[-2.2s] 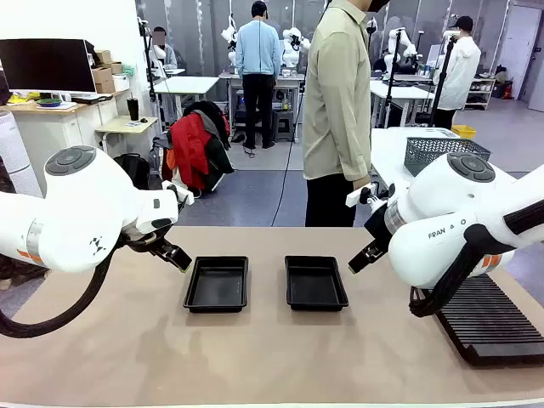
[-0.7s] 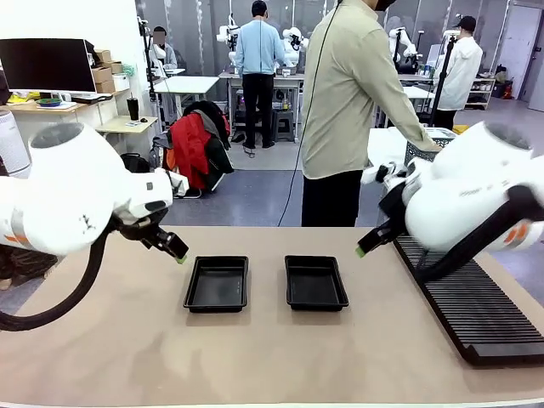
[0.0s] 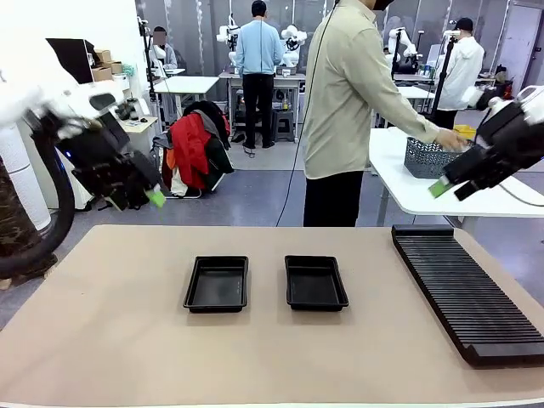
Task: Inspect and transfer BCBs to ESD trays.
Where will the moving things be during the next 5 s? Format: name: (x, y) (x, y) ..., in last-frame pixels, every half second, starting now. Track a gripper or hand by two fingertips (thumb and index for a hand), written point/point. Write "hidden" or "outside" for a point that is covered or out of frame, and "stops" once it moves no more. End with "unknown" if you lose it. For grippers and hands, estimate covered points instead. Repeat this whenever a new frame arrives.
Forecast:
hand on the left: (460, 149)/(468, 143) (437, 119)/(442, 119) (421, 103)/(425, 108) (415, 108)/(419, 114) (405, 117)/(409, 123) (413, 111)/(417, 117) (421, 105)/(425, 110) (429, 99)/(434, 104) (428, 100)/(432, 105) stops
hand on the right: outside outside (420, 101)/(429, 99) (421, 105)/(439, 95) (420, 110)/(439, 101) (420, 106)/(435, 99) (420, 101)/(432, 98) (420, 96)/(428, 96) (418, 98)/(426, 98) stops
robot's left gripper: (160, 204)/(126, 207) (139, 157)/(106, 175) (110, 128)/(75, 154) (106, 122)/(71, 150) (109, 116)/(73, 144) (110, 117)/(73, 144) (110, 108)/(71, 135) (106, 101)/(62, 125) (103, 97)/(56, 120) (102, 92)/(54, 114) (103, 90)/(56, 112)
robot's right gripper: (458, 197)/(434, 193) (508, 177)/(491, 155) (533, 165)/(516, 133) (538, 151)/(519, 118) (534, 148)/(514, 116) (534, 149)/(514, 117) outside/(526, 105) outside/(535, 103) outside/(539, 103) outside/(542, 101) outside/(542, 100)

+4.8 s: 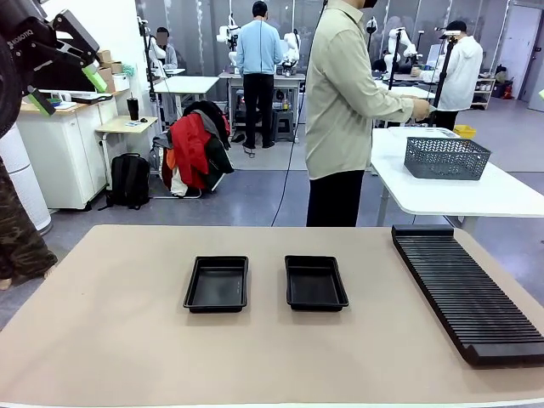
green circuit board: (429, 108) (434, 106) (436, 104) (434, 106) (431, 103) (425, 99) (423, 109) (434, 148) (445, 186) (449, 241) (445, 251)
hand on the left: (427, 102)/(430, 108) (430, 101)/(435, 111) (435, 99)/(439, 109) (435, 104)/(435, 111) (432, 103)/(434, 108) (426, 101)/(429, 107) (396, 116)/(400, 124) (346, 155)/(345, 162) (295, 193)/(291, 200) (275, 200)/(271, 206) (273, 198)/(269, 205)
hand on the right: (416, 100)/(424, 101) (421, 101)/(428, 101) outside outside outside outside (415, 104)/(424, 103) (431, 139)/(440, 139) (447, 175)/(456, 175) (449, 228)/(456, 233) (445, 238)/(451, 243)
robot's left gripper: (103, 90)/(55, 112) (103, 90)/(55, 112) (108, 86)/(60, 107) stops

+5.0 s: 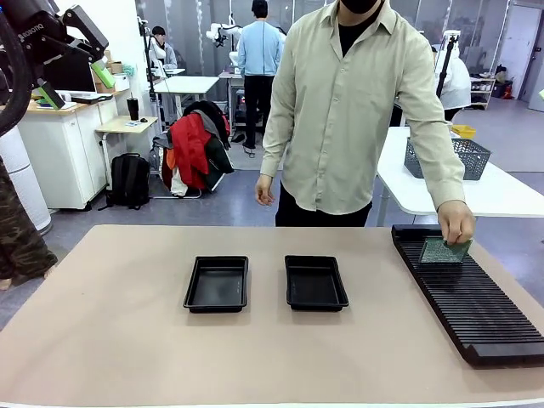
green circuit board: hidden hidden hidden hidden hidden hidden hidden hidden (453, 128) (442, 97) (434, 88)
hand on the left: (273, 198)/(269, 205) (270, 201)/(266, 207) (248, 211)/(244, 218) (267, 219)/(263, 225) (326, 203)/(322, 211) (400, 152)/(399, 158) (439, 141)/(443, 144) (443, 157)/(449, 159) (452, 138)/(460, 135) (445, 94)/(450, 97) (439, 81)/(443, 88)
hand on the right: (445, 238)/(451, 243) (449, 229)/(462, 235) (368, 196)/(372, 202) (367, 188)/(372, 195) (361, 177)/(365, 182) outside outside outside outside (426, 82)/(436, 77) (426, 83)/(437, 78)
robot's right gripper: outside/(542, 100) outside/(542, 100) outside/(542, 100) outside/(540, 101) outside/(516, 135) (517, 160)/(505, 174) (491, 176)/(497, 199) (470, 194)/(484, 218) (451, 210)/(467, 233) (440, 221)/(455, 244) (442, 228)/(455, 250)

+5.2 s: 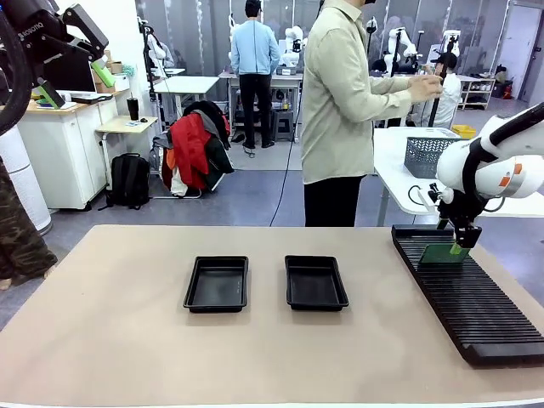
green circuit board: (445, 253) (445, 253) (445, 253) (444, 252) (443, 249) (448, 239) (471, 212) (498, 181) (513, 157) (512, 158) (502, 159)
green circuit board: (432, 88) (431, 92) (430, 96) (429, 99) (429, 100) (429, 100) (431, 100) (436, 99) (441, 97) (438, 94) (437, 93)
hand on the left: (439, 79)/(443, 87) (429, 90)/(432, 97) (423, 98)/(426, 104) (432, 97)/(437, 101) (434, 96)/(438, 101) (434, 96)/(438, 100) (434, 96)/(438, 101) (434, 95)/(438, 103) (435, 91)/(440, 106) (434, 95)/(436, 103) (434, 96)/(435, 101)
hand on the right: (426, 83)/(437, 79) (425, 89)/(440, 85) (424, 94)/(441, 90) (423, 94)/(433, 94) (421, 95)/(429, 95) (420, 95)/(428, 95) (420, 95)/(428, 95) (416, 95)/(425, 95) (410, 97)/(419, 97) outside outside
robot's right gripper: (440, 229)/(453, 251) (437, 233)/(450, 256) (441, 241)/(450, 256) (442, 246)/(446, 253) (445, 251)/(445, 251) (450, 240)/(450, 241) (475, 212)/(475, 212) (505, 179)/(505, 180) (515, 159)/(515, 159) stops

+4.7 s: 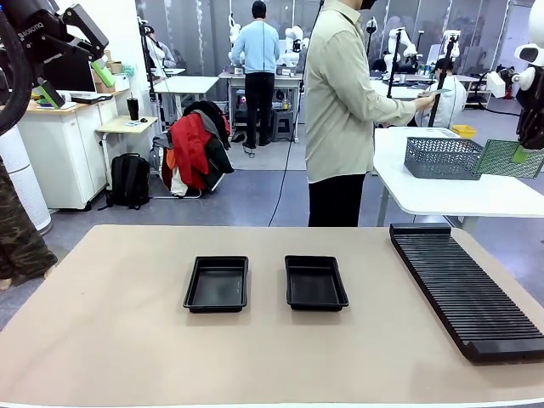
green circuit board: (512, 159) (496, 159) (454, 162) (377, 172) (312, 193) (261, 217) (225, 240) (211, 255) (208, 268) (212, 276) (216, 281)
green circuit board: (437, 93) (437, 93) (437, 94) hidden hidden (393, 155) (421, 166) (460, 227) (461, 265) (460, 272) (461, 274)
hand on the left: (434, 96)/(434, 101) (434, 97)/(435, 102) (429, 97)/(431, 102) (409, 99)/(413, 105) (377, 105)/(381, 111) (336, 139)/(335, 147) (288, 186)/(284, 194) (285, 202)/(280, 210) (292, 207)/(287, 215) (285, 207)/(279, 215) (274, 206)/(269, 213)
hand on the right: outside outside (383, 123)/(388, 127) outside outside (395, 145)/(402, 147) (423, 153)/(431, 157) (460, 211)/(468, 218) (462, 249)/(469, 256) (443, 233)/(449, 240) (420, 207)/(427, 212)
robot's right gripper: (515, 161)/(515, 161) (514, 160)/(514, 161) (459, 164)/(459, 165) (377, 174)/(377, 174) (313, 195)/(313, 195) (256, 220)/(256, 219) (222, 243)/(222, 242) (209, 253)/(208, 253) (207, 267)/(207, 267) (211, 272)/(211, 272) (217, 276)/(216, 276)

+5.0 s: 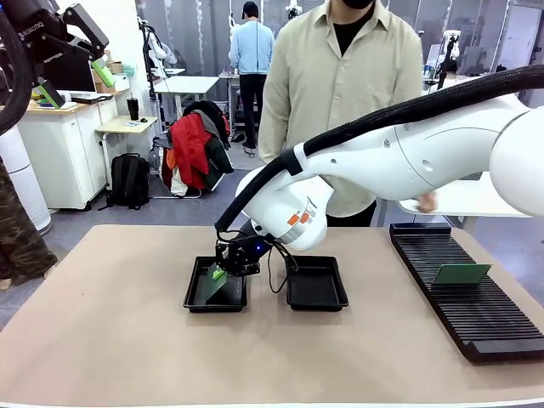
hand on the left: (274, 206)/(269, 213) (259, 209)/(254, 217) (275, 214)/(270, 222) (348, 199)/(344, 207) (426, 133)/(431, 137) (447, 152)/(455, 152) (444, 156)/(451, 159) outside outside outside (434, 99)/(439, 103)
hand on the right: (420, 207)/(427, 212) (378, 186)/(382, 193) (371, 187)/(375, 193) (360, 167)/(363, 173) outside outside outside outside outside outside outside
robot's left gripper: (111, 85)/(65, 104) (111, 85)/(65, 104) (111, 85)/(65, 104) (111, 85)/(65, 104) (111, 85)/(65, 104) (111, 85)/(65, 104) (111, 85)/(65, 104) (111, 85)/(65, 104) (111, 85)/(65, 104) (120, 92)/(75, 111) (157, 129)/(113, 146)
robot's right gripper: (217, 276)/(216, 276) (219, 278)/(213, 275) (232, 277)/(208, 268) (257, 258)/(223, 251) (271, 237)/(232, 235) (272, 234)/(234, 232) (272, 234)/(234, 233) (272, 234)/(234, 233) (272, 234)/(234, 233) (273, 228)/(234, 223) (287, 225)/(250, 212)

